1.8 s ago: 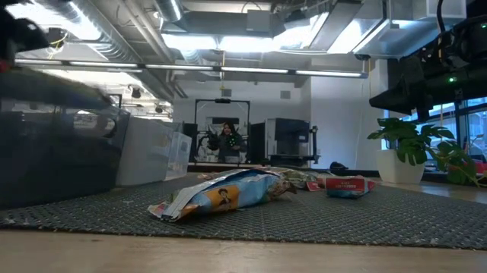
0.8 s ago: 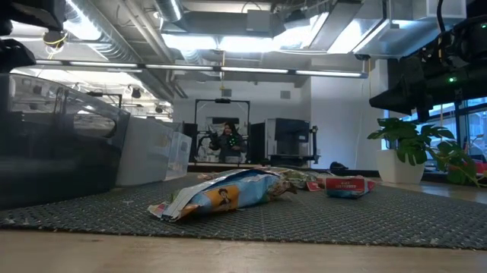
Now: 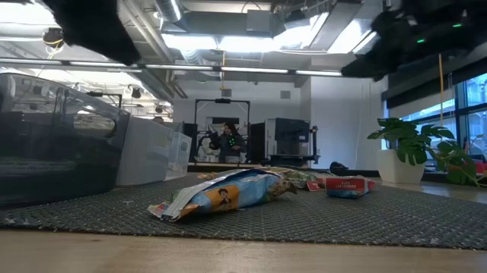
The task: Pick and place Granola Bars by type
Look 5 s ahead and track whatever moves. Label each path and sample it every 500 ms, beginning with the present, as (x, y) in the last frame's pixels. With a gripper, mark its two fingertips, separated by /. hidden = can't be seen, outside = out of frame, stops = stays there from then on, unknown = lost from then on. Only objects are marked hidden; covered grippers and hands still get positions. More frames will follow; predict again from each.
white granola bar: (288, 170) (288, 170) (288, 170) (288, 170) (288, 170) (288, 170) (289, 170) (290, 170) (279, 147) (260, 110) (241, 73)
robot's left gripper: (135, 65)/(139, 60) (197, 76)/(199, 71) (208, 71)/(207, 63) (206, 83)/(207, 77) (206, 83)/(207, 77) (205, 85)/(205, 81) (205, 86)/(205, 82) (205, 86)/(205, 82) (205, 86)/(205, 81) (207, 74)/(209, 72) (207, 73)/(211, 69)
robot's right gripper: (338, 73)/(337, 75) (281, 97)/(281, 97) (269, 113)/(269, 113) (270, 114)/(270, 113) (285, 127)/(280, 126) (291, 162)/(284, 161) (296, 179)/(288, 178) (293, 179)/(290, 178) (295, 175)/(293, 174) (270, 125)/(269, 125) (238, 75)/(237, 75)

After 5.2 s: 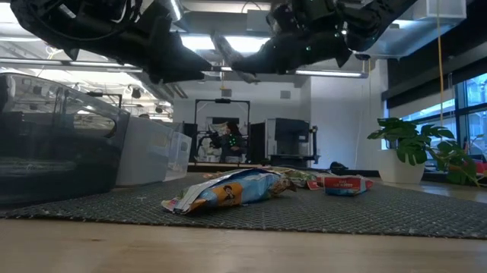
white granola bar: (233, 58) (230, 49) (227, 43) (227, 46) (227, 48) (225, 51) (220, 59) (193, 88) (163, 108) hidden hidden
robot's left gripper: (205, 76)/(211, 68) (208, 67)/(214, 57) (214, 51)/(218, 39) (229, 48)/(235, 39) (229, 44)/(232, 39) (229, 44)/(231, 41) (223, 58)/(226, 56) (202, 78)/(204, 77) (165, 112)/(168, 111) (160, 130)/(164, 130) (159, 132)/(163, 132)
robot's right gripper: (234, 67)/(233, 68) (232, 61)/(231, 61) (226, 52)/(226, 53) (226, 56)/(225, 57) (226, 58)/(226, 59) (226, 59)/(226, 60) (235, 81)/(233, 82) (268, 126)/(266, 125) (274, 132)/(272, 131) (283, 138)/(279, 137) (289, 142)/(286, 143)

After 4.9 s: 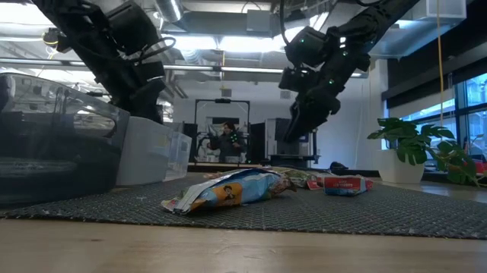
purple and silver granola bar: (304, 174) (304, 174) (304, 174) (304, 174) (304, 174) (304, 174) (299, 170) (289, 165) (280, 159) (266, 120) (251, 81)
robot's left gripper: (159, 132)/(163, 132) (160, 133)/(163, 133) (161, 132)/(168, 131) (171, 120)/(176, 119) (171, 121)/(177, 119) (171, 121)/(177, 119) (171, 121)/(177, 119) (172, 120)/(177, 119) (179, 115)/(185, 112) (214, 72)/(218, 68) (233, 55)/(236, 50)
robot's right gripper: (289, 142)/(286, 142) (292, 147)/(288, 148) (294, 151)/(290, 151) (300, 154)/(294, 154) (312, 165)/(304, 166) (307, 171)/(300, 168) (307, 182)/(301, 180) (304, 180)/(301, 179) (292, 166)/(291, 164) (254, 82)/(255, 81) (242, 55)/(242, 56)

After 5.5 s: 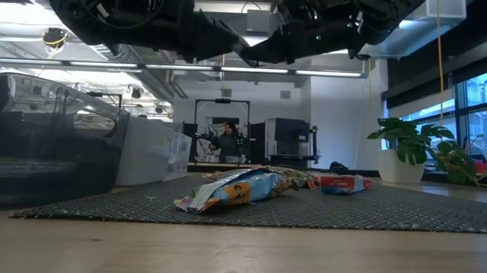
purple and silver granola bar: (237, 42) (237, 39) (237, 39) (236, 45) (228, 60) (199, 84) (171, 89) (144, 94) (137, 101) (136, 108) hidden
robot's left gripper: (235, 48)/(239, 40) (237, 36)/(239, 29) (238, 34)/(238, 31) (238, 38)/(238, 36) (234, 51)/(235, 49) (203, 81)/(203, 77) (161, 74)/(161, 69) (140, 102)/(140, 99) (134, 122)/(134, 120) (134, 126)/(133, 124) (135, 129)/(136, 123)
robot's right gripper: (242, 55)/(241, 56) (242, 51)/(241, 52) (242, 51)/(241, 53) (247, 67)/(245, 69) (260, 94)/(257, 94) (277, 115)/(273, 115) (277, 115)/(273, 116) (282, 120)/(278, 121) (289, 130)/(285, 131) (300, 130)/(293, 135) (311, 153)/(301, 155)

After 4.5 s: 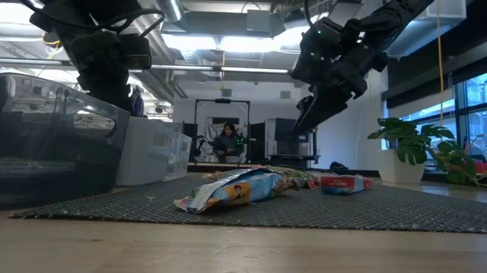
blue, red and silver granola bar: (316, 179) (316, 179) (316, 179) (316, 179) (314, 179) (289, 155) (236, 93) (229, 46) (230, 18) (231, 25) (231, 21)
robot's left gripper: (134, 126)/(133, 124) (135, 129)/(136, 123) (149, 104)/(148, 94) (153, 100)/(151, 91) (153, 100)/(151, 91) (158, 95)/(157, 86) (192, 78)/(192, 73) (207, 72)/(207, 70) (225, 41)/(223, 34) (228, 13)/(227, 4) (228, 11)/(227, 8)
robot's right gripper: (300, 130)/(293, 135) (311, 153)/(301, 155) (318, 173)/(310, 175) (320, 183)/(314, 184) (318, 181)/(314, 182) (300, 160)/(298, 159) (249, 102)/(248, 103) (247, 46)/(245, 49) (235, 29)/(232, 33) (233, 33)/(229, 36) (231, 25)/(227, 29)

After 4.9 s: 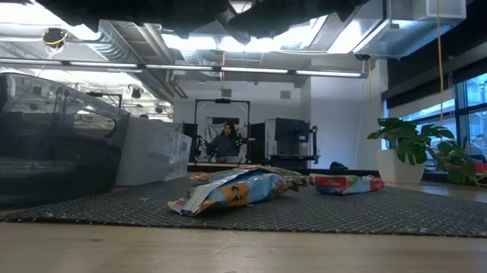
blue, red and silver granola bar: (231, 20) (228, 25) (213, 39) (167, 42) (71, 57) (37, 76) (15, 115) (11, 121) (9, 150) (9, 161) (9, 162)
robot's left gripper: (228, 12)/(227, 7) (227, 15)/(227, 13) (217, 40)/(217, 37) (186, 44)/(185, 39) (87, 45)/(83, 37) (32, 91)/(26, 86) (13, 136)/(6, 133) (11, 141)/outside (9, 138)/outside (24, 115)/(2, 98) (114, 51)/(97, 31)
robot's right gripper: (231, 25)/(227, 29) (234, 32)/(230, 35) (273, 77)/(262, 84) (298, 91)/(285, 102) (286, 85)/(275, 96) (279, 126)/(269, 133) (280, 141)/(269, 143) (274, 162)/(264, 162) (272, 164)/(264, 162) (270, 181)/(264, 176) (269, 180)/(267, 178)

